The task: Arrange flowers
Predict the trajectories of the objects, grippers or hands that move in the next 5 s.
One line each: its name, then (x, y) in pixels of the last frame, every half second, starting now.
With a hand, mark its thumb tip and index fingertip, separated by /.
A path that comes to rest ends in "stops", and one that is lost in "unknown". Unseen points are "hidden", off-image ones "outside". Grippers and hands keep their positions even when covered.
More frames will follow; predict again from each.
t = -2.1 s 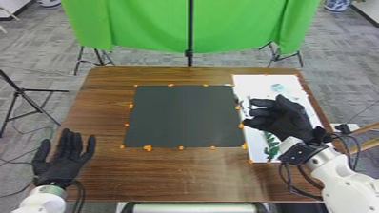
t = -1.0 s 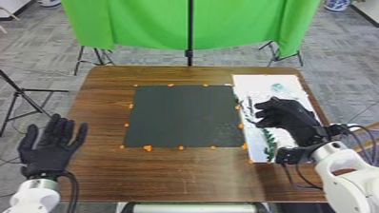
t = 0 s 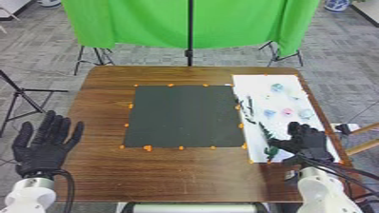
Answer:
green fern leaf: (270, 143) (270, 143) (268, 142) (253, 136) (202, 117) (164, 125) (151, 135) stops
left robot hand: (81, 122)/(68, 118) (82, 123)/(74, 116) (84, 123)/(80, 114) (90, 122)/(86, 113) (95, 120)/(92, 111) (98, 118)/(94, 109) (105, 117)/(101, 108) (110, 114)/(105, 106) (109, 115)/(105, 107) (100, 122)/(95, 113) (97, 125)/(91, 117)
right robot hand: (268, 142)/(290, 127) (269, 145)/(280, 129) (266, 148)/(270, 131) (246, 141)/(249, 126) (195, 113)/(199, 102) (157, 120)/(157, 107) (144, 132)/(140, 117) (144, 132)/(142, 116) (145, 128)/(150, 111) (161, 107)/(169, 90) (288, 109)/(284, 92)

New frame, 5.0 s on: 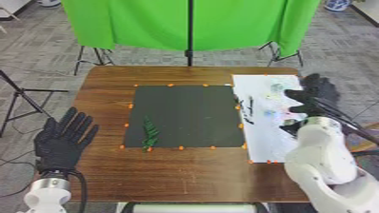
branched sprig with yellow-green tufts: hidden (312, 143) (313, 143) (295, 135) (237, 114) (176, 118) (161, 127) (166, 135) stops
left robot hand: (97, 125)/(91, 117) (98, 125)/(92, 117) (99, 126)/(93, 118) (100, 126)/(94, 118) (101, 126)/(96, 117) (104, 123)/(99, 115) (110, 121)/(105, 112) (110, 126)/(104, 118) (104, 128)/(97, 121) (101, 131)/(93, 123) (103, 132)/(95, 124)
right robot hand: (288, 109)/(284, 92) (313, 136)/(306, 127) (315, 146)/(318, 140) (297, 139)/(302, 131) (243, 116)/(248, 107) (182, 119)/(187, 109) (167, 128)/(173, 116) (171, 134)/(178, 121) (172, 138)/(179, 125) (174, 153)/(180, 138) (169, 152)/(177, 137)

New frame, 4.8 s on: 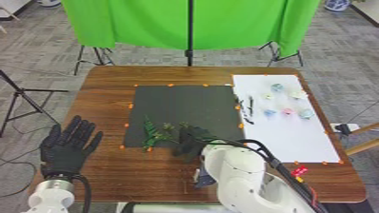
dark forked sprig: (245, 110) (245, 110) (245, 110) (245, 110) (245, 110) (245, 110) (245, 110) (244, 111) (245, 114) (232, 106) (214, 119)
left robot hand: (101, 132)/(94, 124) (105, 132)/(97, 124) (106, 133)/(98, 125) (105, 133)/(97, 125) (104, 132)/(96, 124) (104, 132)/(95, 125) (105, 134)/(96, 126) (107, 134)/(97, 127) stops
right robot hand: (173, 153)/(180, 138) (164, 150)/(173, 136) (164, 151)/(174, 135) (191, 138)/(197, 124) (234, 114)/(231, 106) (243, 108)/(243, 103) (235, 114)/(241, 107) (240, 121)/(247, 110) (242, 124)/(249, 113) (234, 110)/(238, 102) (219, 119)/(224, 111)

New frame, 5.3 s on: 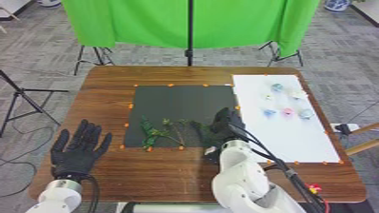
blue flower: (269, 113) (269, 113) (269, 113) (269, 113) (269, 113) (269, 113) (269, 113) hidden hidden (267, 115) (249, 104)
right robot hand: (210, 128)/(216, 119) (210, 130)/(217, 121) (207, 131)/(214, 122) (203, 133)/(210, 121) (199, 134)/(206, 121) (201, 129)/(209, 117) (203, 123)/(213, 113) (235, 120)/(237, 109) (259, 122)/(260, 112) (259, 124)/(263, 113) (245, 119)/(248, 104)

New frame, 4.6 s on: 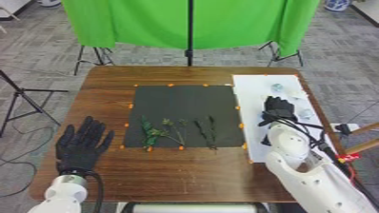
blue flower: (267, 115) (245, 102) (160, 108) (136, 129) (137, 131) (139, 135) stops
pink flower: hidden (287, 112) (287, 112) (287, 112) (287, 112) (287, 112) (287, 112) (287, 112) (285, 111) (279, 106) (233, 88)
left robot hand: (113, 131)/(104, 124) (110, 131)/(102, 124) (111, 131)/(102, 124) (113, 129)/(105, 121) (113, 129)/(105, 121) (113, 128)/(105, 121) (110, 132)/(101, 125) (108, 134)/(98, 126) (105, 137)/(96, 130) stops
right robot hand: (259, 124)/(263, 114) (242, 117)/(245, 102) (164, 111)/(158, 97) (136, 125)/(129, 113) (134, 127)/(128, 113) (133, 128)/(128, 112) (177, 94)/(179, 80) (254, 97)/(257, 86) (284, 115)/(287, 106) (276, 116)/(279, 107) (235, 95)/(237, 85)

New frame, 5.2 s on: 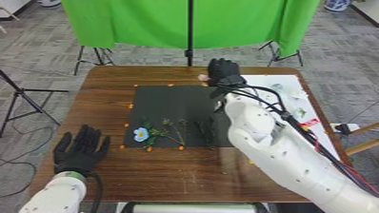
pink flower: (204, 78) (141, 96) (146, 114) (140, 118) stops
pale blue flower with green base: (299, 113) (299, 113) (299, 113) (299, 113) (299, 113) hidden hidden hidden (266, 106) (189, 92) (172, 112)
left robot hand: (108, 136)/(99, 130) (115, 133)/(108, 124) (120, 132)/(112, 124) (120, 132)/(111, 124) (115, 134)/(107, 127) (108, 136)/(99, 129) (108, 137)/(98, 130) (107, 137)/(98, 130) (108, 138)/(98, 131) (108, 139)/(99, 132) (113, 137)/(104, 130)
right robot hand: (208, 83)/(209, 72) (143, 101)/(137, 91) (147, 115)/(143, 102) (144, 118)/(138, 104) (147, 104)/(146, 88) (227, 82)/(232, 68) (252, 96)/(257, 83) (278, 110)/(283, 99) (262, 113)/(266, 101) (187, 98)/(186, 85) (171, 118)/(169, 105)

